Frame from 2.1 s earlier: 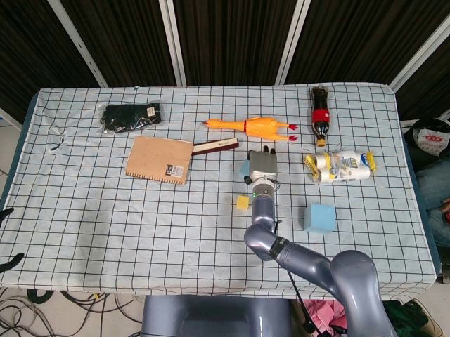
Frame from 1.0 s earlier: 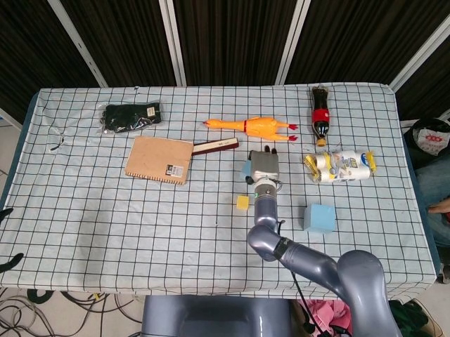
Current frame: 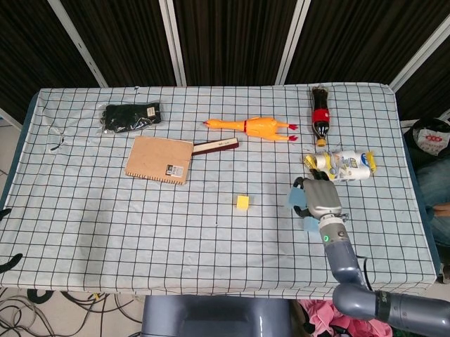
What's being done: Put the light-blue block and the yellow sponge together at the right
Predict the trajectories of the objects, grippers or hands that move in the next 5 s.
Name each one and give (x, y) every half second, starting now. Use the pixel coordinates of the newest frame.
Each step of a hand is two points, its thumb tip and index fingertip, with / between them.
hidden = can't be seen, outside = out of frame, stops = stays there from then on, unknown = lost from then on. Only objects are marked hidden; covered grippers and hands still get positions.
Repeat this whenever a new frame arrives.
small light-blue block: (297, 198) (299, 211) (295, 217) (295, 216) (296, 216) stops
right robot hand: (296, 208)/(296, 185) (298, 221)/(297, 198) (293, 227)/(290, 204) (294, 226)/(291, 204) (295, 225)/(292, 203) (297, 226)/(293, 204) (299, 227)/(295, 205) (300, 227)/(295, 205) (300, 226)/(295, 204) (301, 228)/(294, 203) (300, 229)/(293, 198)

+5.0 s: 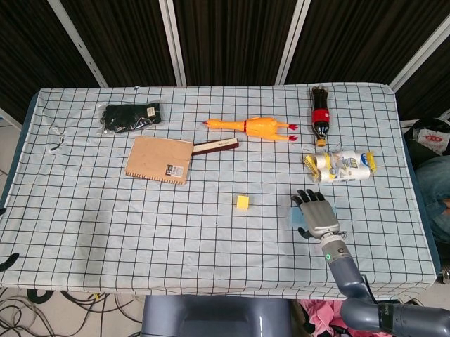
yellow sponge cube: (243, 202) (243, 202) (243, 202) hidden (243, 202) (243, 201) (243, 200) (244, 199) (257, 205) (270, 211) (277, 214)
right robot hand: (300, 229)/(293, 198) (282, 221)/(275, 187) (247, 214)/(243, 183) (236, 212)/(233, 187) (238, 210)/(237, 190) (240, 208)/(240, 192) (240, 207)/(240, 192) (241, 205)/(241, 190) (255, 212)/(255, 196) (267, 218)/(268, 203) (274, 221)/(275, 205)

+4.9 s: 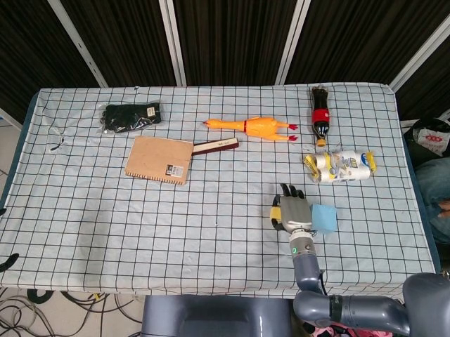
right robot hand: (274, 220)/(274, 205) (277, 222)/(277, 207) (278, 222)/(278, 207) (281, 222)/(280, 206) (282, 223)/(281, 206) (282, 224)/(281, 207) (279, 223)/(277, 205) (277, 229)/(274, 209) (278, 230)/(275, 211) stops

